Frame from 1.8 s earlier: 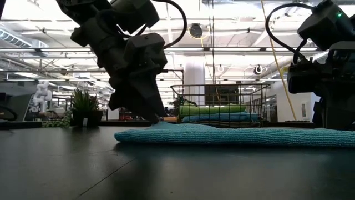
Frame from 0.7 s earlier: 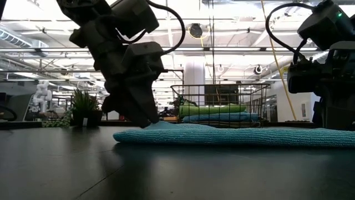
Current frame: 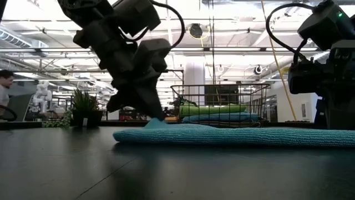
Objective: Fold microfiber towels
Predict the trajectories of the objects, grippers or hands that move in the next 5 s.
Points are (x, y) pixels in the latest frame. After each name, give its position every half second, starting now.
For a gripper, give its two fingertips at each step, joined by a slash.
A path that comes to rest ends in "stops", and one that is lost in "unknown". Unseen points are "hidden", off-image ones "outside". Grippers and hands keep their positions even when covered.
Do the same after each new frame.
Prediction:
teal microfiber towel: (240, 134) (240, 131) (241, 127) (242, 126) (244, 131) (244, 132) (245, 133) (245, 133) (241, 133) stops
left gripper: (161, 121)/(164, 118) (160, 114)/(163, 112) (158, 108)/(162, 106) (155, 106)/(159, 104) (150, 109)/(158, 105) (163, 101)/(171, 95) (163, 117)/(170, 112) (160, 130)/(168, 126) (150, 131)/(159, 127) (148, 132)/(157, 127) (156, 128)/(164, 121)
right gripper: (327, 132)/(333, 133) (320, 123)/(325, 124) (312, 115)/(317, 116) (305, 111)/(310, 112) (301, 108)/(306, 110) (282, 91)/(288, 93) (293, 111)/(299, 113) (302, 127)/(310, 130) (304, 128)/(316, 131) (296, 115)/(302, 119) (293, 107)/(298, 111)

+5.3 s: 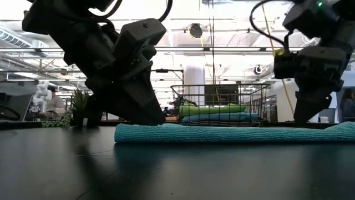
teal microfiber towel: (239, 134) (239, 134) (239, 134) (239, 134) (241, 133) (243, 132) (245, 131) (255, 124) (256, 122) (254, 114) (250, 117)
left gripper: (158, 127)/(165, 121) (158, 127)/(167, 121) (158, 127)/(167, 121) (158, 127)/(167, 121) (158, 127)/(167, 121) (159, 127)/(168, 121) (161, 127)/(168, 122) (161, 127)/(169, 122) (161, 104)/(169, 100) (151, 106)/(156, 102) (157, 111)/(160, 108)
right gripper: (295, 121)/(301, 126) (280, 126)/(287, 130) (275, 127)/(282, 130) (280, 127)/(286, 129) (289, 122)/(294, 123) (288, 117)/(293, 119) (287, 113)/(291, 115) (275, 90)/(280, 91) (269, 87)/(273, 89) (262, 75)/(267, 77) (247, 85)/(251, 86)

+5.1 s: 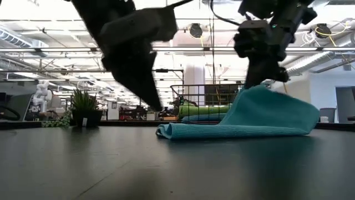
teal microfiber towel: (250, 118) (198, 110) (159, 113) (139, 119) (128, 121) (135, 128) (150, 132) (164, 134) (166, 135) (166, 135) (199, 137)
left gripper: (159, 112)/(162, 109) (146, 118)/(150, 116) (106, 126)/(113, 123) (68, 109)/(75, 106) (65, 103)/(73, 100) (71, 101)/(77, 98) (100, 102)/(105, 100) (113, 103)/(118, 101) (114, 103)/(119, 101) stops
right gripper: (244, 88)/(248, 89) (194, 62)/(198, 63) (150, 55)/(154, 58) (124, 68)/(128, 70) (114, 62)/(118, 66) (111, 54)/(122, 75) (162, 113)/(170, 122) (186, 128)/(194, 133) (167, 104)/(177, 121) (171, 113)/(183, 124) (224, 121)/(244, 132)

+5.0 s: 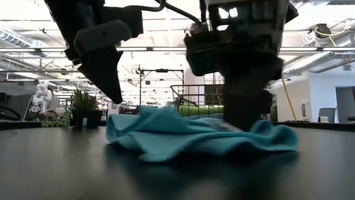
teal microfiber towel: (199, 137) (212, 134) (213, 134) (214, 134) (215, 133) (212, 130) (239, 130) (258, 128) (258, 126) stops
left gripper: (117, 104)/(122, 101) (141, 111)/(147, 108) (148, 116)/(157, 113) (155, 122)/(167, 119) (163, 127)/(174, 124) (172, 128)/(173, 125) (195, 126)/(189, 124) (216, 116)/(208, 117) (220, 110)/(212, 114) (218, 110)/(210, 114) (216, 110)/(208, 114)
right gripper: (224, 121)/(244, 132) (242, 56)/(248, 59) (264, 53)/(271, 56) (287, 50)/(294, 53) (309, 58)/(316, 61) (328, 107)/(337, 112) (318, 123)/(328, 130) (296, 118)/(305, 127) (284, 116)/(292, 125) (277, 117)/(284, 124) (270, 118)/(276, 123)

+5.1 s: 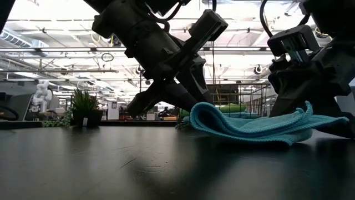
teal microfiber towel: (260, 125) (240, 91) (220, 57) (210, 45) (214, 64) (218, 82) (219, 91) (219, 96) (224, 104) stops
left gripper: (215, 110)/(207, 114) (203, 81)/(197, 85) (192, 52)/(187, 55) (189, 40)/(185, 43) (198, 56)/(194, 57) (208, 71)/(204, 72) (207, 81)/(203, 83) (202, 89)/(198, 91) (206, 94)/(200, 98) (195, 87)/(188, 90) (162, 74)/(157, 77)
right gripper: (269, 118)/(275, 123) (251, 81)/(256, 85) (233, 44)/(237, 47) (224, 31)/(228, 33) (229, 53)/(232, 56) (233, 76)/(236, 78) (234, 85)/(237, 87) (232, 87)/(236, 89) (232, 90)/(236, 93) (237, 76)/(241, 79) (250, 40)/(253, 43)

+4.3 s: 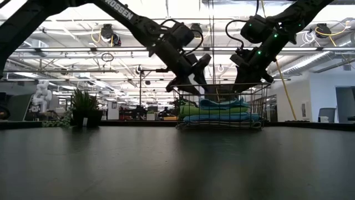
left gripper: (208, 92)/(200, 96) (175, 79)/(169, 83) (142, 67)/(138, 70) (109, 85)/(106, 88) (92, 109)/(90, 112) (90, 114)/(88, 117) stops
right gripper: (231, 90)/(236, 93) (244, 54)/(248, 57) (258, 18)/(260, 21) (265, 19)/(266, 22) (261, 42)/(263, 45) (258, 52)/(260, 55) stops

